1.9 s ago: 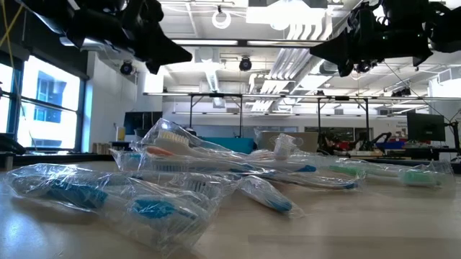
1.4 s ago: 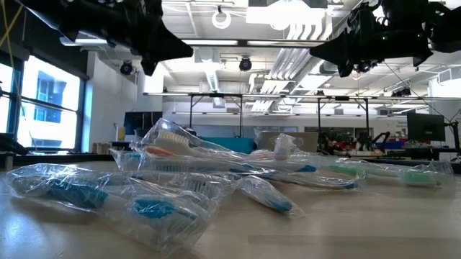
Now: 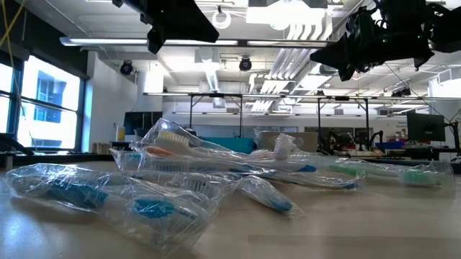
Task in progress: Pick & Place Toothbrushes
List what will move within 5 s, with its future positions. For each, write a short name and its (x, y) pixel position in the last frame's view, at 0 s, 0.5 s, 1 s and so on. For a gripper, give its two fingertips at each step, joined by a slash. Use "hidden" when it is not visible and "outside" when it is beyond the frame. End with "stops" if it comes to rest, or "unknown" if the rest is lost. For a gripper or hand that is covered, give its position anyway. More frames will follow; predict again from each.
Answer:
robot's left gripper: (216, 38)/(217, 36) (211, 47)/(212, 45) (209, 49)/(210, 48) (205, 66)/(206, 65) (198, 79)/(200, 78) (194, 104)/(202, 98) (194, 105)/(202, 98) (197, 115)/(205, 109) (203, 133)/(213, 129) (212, 139)/(223, 135) (221, 133)/(232, 127)

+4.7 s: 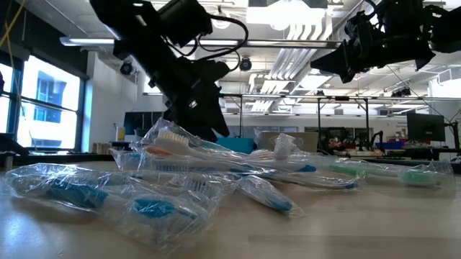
orange and white wrapped toothbrush: hidden hidden hidden hidden hidden (233, 146) (226, 118) (205, 100) (191, 77) (179, 57) (171, 66)
robot's left gripper: (216, 140)/(227, 134) (222, 145)/(233, 140) (224, 158)/(235, 155) (221, 161)/(231, 158) (228, 158)/(232, 157) (225, 157)/(226, 157) (210, 117)/(211, 116) (194, 102)/(194, 101) (179, 58)/(180, 58) (169, 50)/(170, 50) (169, 62)/(171, 62)

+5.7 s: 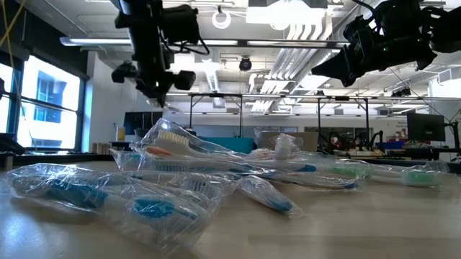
orange and white wrapped toothbrush: (165, 106) (165, 125) hidden hidden hidden hidden hidden hidden hidden hidden hidden
robot's left gripper: (161, 105)/(162, 105) (164, 123)/(166, 124) (163, 129)/(165, 130) (158, 128)/(171, 131) (161, 123)/(169, 127) (156, 103)/(156, 103) (155, 117)/(155, 117) (203, 84)/(203, 84) (203, 80)/(203, 80) (198, 86)/(198, 86) (185, 66)/(185, 66)
robot's right gripper: (311, 72)/(311, 72) (312, 73)/(312, 73) (312, 74)/(312, 74) (312, 74)/(312, 74) (312, 74)/(312, 74) (312, 75)/(312, 75) (312, 76)/(312, 76) (313, 76)/(313, 76) (319, 92)/(319, 92) (315, 87)/(315, 87) (317, 96)/(317, 96)

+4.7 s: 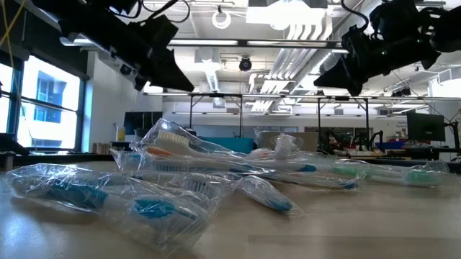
green and white wrapped toothbrush: (354, 164) (354, 164) (354, 164) (354, 164) (354, 164) (354, 164) (346, 152) (330, 110) (329, 109) (316, 82) (299, 62)
robot's left gripper: (193, 88)/(193, 88) (180, 58)/(180, 58) (180, 58)/(180, 58) (180, 58)/(180, 58) stops
robot's right gripper: (313, 83)/(313, 83) (324, 106)/(324, 106) (329, 122)/(329, 122) (338, 148)/(338, 148) (351, 173)/(349, 173) (347, 175)/(347, 175) (344, 157)/(344, 157) (334, 117)/(335, 117) (334, 115)/(334, 115) (312, 81)/(312, 82) (302, 67)/(302, 68)

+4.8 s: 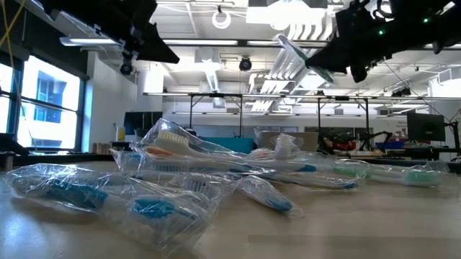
green and white wrapped toothbrush: (305, 59) (289, 67) (271, 68) (265, 72) (267, 80) (272, 97) (274, 122) (275, 126) (272, 143) stops
robot's left gripper: (179, 60)/(179, 60) (177, 61)/(177, 61) (177, 61)/(177, 61) (172, 62)/(172, 62) (173, 65)/(173, 65) (175, 82)/(175, 82) stops
robot's right gripper: (305, 65)/(306, 66) (288, 73)/(288, 73) (266, 70)/(267, 71) (261, 76)/(262, 77) (267, 82)/(268, 83) (275, 100)/(276, 101) (277, 127)/(278, 128) (278, 132)/(279, 133) (276, 132)/(283, 133) (274, 122)/(281, 123) (278, 96)/(284, 98)

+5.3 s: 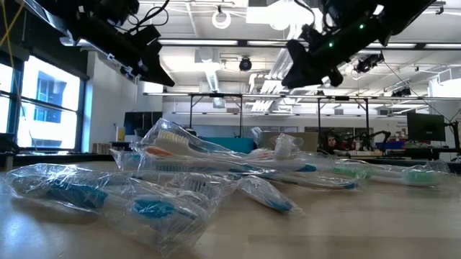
robot's left gripper: (174, 84)/(174, 84) (173, 86)/(173, 86) (173, 86)/(173, 86) (173, 81)/(173, 81) (171, 58)/(171, 58) (170, 44)/(170, 44) (166, 39)/(166, 39) (166, 39)/(166, 39) (164, 40)/(164, 40) (162, 61)/(162, 61) (162, 75)/(162, 75)
robot's right gripper: (282, 85)/(287, 87) (284, 81)/(288, 84) (287, 84)/(291, 86) (288, 81)/(291, 83) (295, 65)/(297, 68) (302, 57)/(303, 61) (308, 59)/(308, 62) (308, 60)/(309, 63) (306, 57)/(306, 59) (306, 57)/(306, 59) (287, 70)/(288, 72)

